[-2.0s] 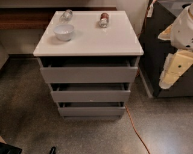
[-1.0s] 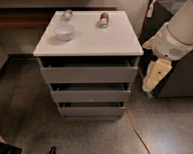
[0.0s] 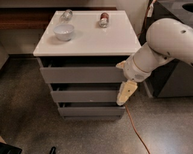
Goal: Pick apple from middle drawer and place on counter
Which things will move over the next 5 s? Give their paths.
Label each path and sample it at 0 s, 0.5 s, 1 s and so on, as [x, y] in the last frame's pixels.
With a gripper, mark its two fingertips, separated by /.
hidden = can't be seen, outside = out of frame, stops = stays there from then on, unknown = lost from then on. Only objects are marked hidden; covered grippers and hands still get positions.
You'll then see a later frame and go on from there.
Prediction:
robot gripper with yellow fingers: [119, 104]/[117, 66] [113, 108]/[110, 71] [111, 109]/[107, 73] [106, 113]/[103, 79] [101, 117]/[98, 85] [100, 116]/[97, 86] [99, 116]/[96, 88] [100, 114]/[97, 88] [100, 112]/[97, 88] [100, 110]/[98, 87] [99, 109]/[99, 87]

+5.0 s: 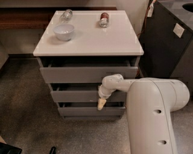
red apple: hidden hidden [87, 79] [87, 84] [87, 85] [87, 86] [87, 87] stops
gray drawer with a white scuff: [90, 81] [90, 82] [90, 82] [90, 86] [90, 88] [90, 88] [90, 89] stops
robot gripper with yellow fingers: [99, 109]/[99, 87] [98, 105]/[98, 90] [98, 99]/[98, 96] [97, 102]/[97, 99] [96, 103]/[96, 99] [95, 103]/[95, 100] [95, 103]/[94, 101] [94, 105]/[94, 103] [93, 108]/[93, 106] [93, 109]/[92, 107] [94, 115]/[93, 101]

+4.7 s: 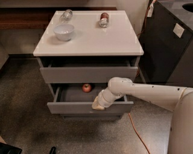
robot gripper with yellow fingers: [93, 109]/[93, 107] [95, 118]/[93, 98] [95, 113]/[94, 100] [96, 105]/[95, 103] [99, 100]/[98, 98] [100, 98]/[99, 96] [98, 98]/[98, 97] [96, 100]/[95, 99] [95, 101]/[94, 100] [93, 102]/[92, 101] [92, 104]/[91, 102]

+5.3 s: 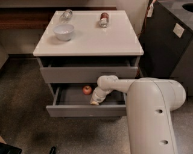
red apple: [87, 90] [87, 91] [87, 92] [87, 92] [87, 92] [87, 92] [87, 92] [87, 95] [86, 98] [86, 101] [86, 102]
gray drawer with a white scuff: [90, 93] [90, 94] [90, 94] [90, 95] [90, 95] [90, 95] [90, 95] [90, 98] [90, 101] [90, 104] [90, 105]
robot gripper with yellow fingers: [91, 104]/[91, 103] [90, 106]/[90, 104] [90, 106]/[89, 104] [90, 106]/[89, 105] [90, 107]/[89, 105] [90, 107]/[89, 105] [90, 107]/[89, 105] [90, 111]/[90, 101] [90, 114]/[91, 98] [90, 117]/[92, 96] [89, 119]/[92, 97]

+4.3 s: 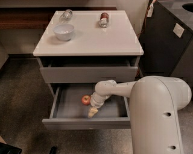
robot gripper with yellow fingers: [90, 117]/[91, 96] [89, 119]/[92, 96] [89, 120]/[93, 97] [89, 121]/[94, 97] [90, 118]/[95, 94] [88, 115]/[94, 92] [86, 112]/[91, 90] [85, 111]/[90, 92] [84, 108]/[87, 96] stops

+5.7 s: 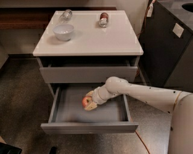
red apple: [88, 102] [88, 101] [87, 100] [87, 99] [87, 97] [88, 94] [90, 86] [95, 74] [100, 61] [103, 52] [103, 51]
robot gripper with yellow fingers: [85, 109]/[86, 95] [85, 109]/[85, 94] [84, 108]/[83, 93] [85, 107]/[83, 91] [85, 106]/[83, 89] [86, 102]/[83, 86] [89, 95]/[86, 79] [93, 82]/[91, 66] [98, 69]/[95, 53] [101, 60]/[98, 45] [100, 59]/[99, 44]

